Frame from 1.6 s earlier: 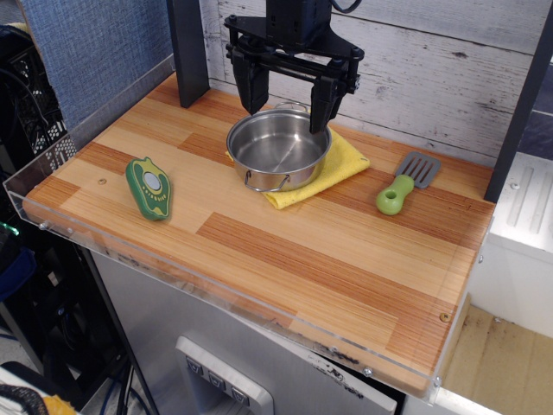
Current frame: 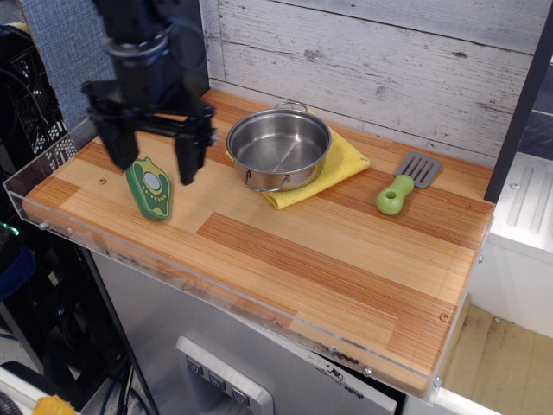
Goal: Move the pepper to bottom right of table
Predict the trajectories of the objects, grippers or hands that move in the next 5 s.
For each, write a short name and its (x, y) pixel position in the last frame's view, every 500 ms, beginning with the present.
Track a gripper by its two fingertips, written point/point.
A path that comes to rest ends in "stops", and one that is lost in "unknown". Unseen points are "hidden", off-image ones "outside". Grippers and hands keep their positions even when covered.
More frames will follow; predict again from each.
green toy pepper half: (149, 188) (149, 188) (149, 188) (156, 188) (162, 188) (170, 188) (159, 180) (178, 122) (312, 166) (360, 211) (350, 250)
black robot gripper: (124, 169)/(187, 184) (109, 195)/(169, 206) (108, 207)/(166, 217) (120, 209)/(176, 218) (131, 211)/(185, 219) (145, 212)/(186, 219) (137, 206)/(173, 210) (160, 153)/(196, 155) (285, 197)/(324, 205) (330, 241)/(369, 253) (322, 278)/(358, 289)

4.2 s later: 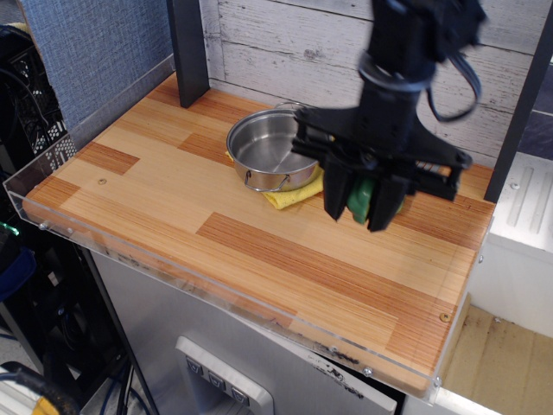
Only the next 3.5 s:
green toy pepper half: (365, 188) (356, 227) (351, 254) (351, 263) (350, 271) (344, 268) (340, 268) (330, 267)
black robot gripper: (334, 219)/(375, 231) (327, 255)/(364, 267) (324, 281)/(359, 292) (325, 289)/(362, 301) (308, 283)/(376, 302) (279, 203)/(364, 224) (240, 137)/(327, 152) (258, 127)/(333, 150)

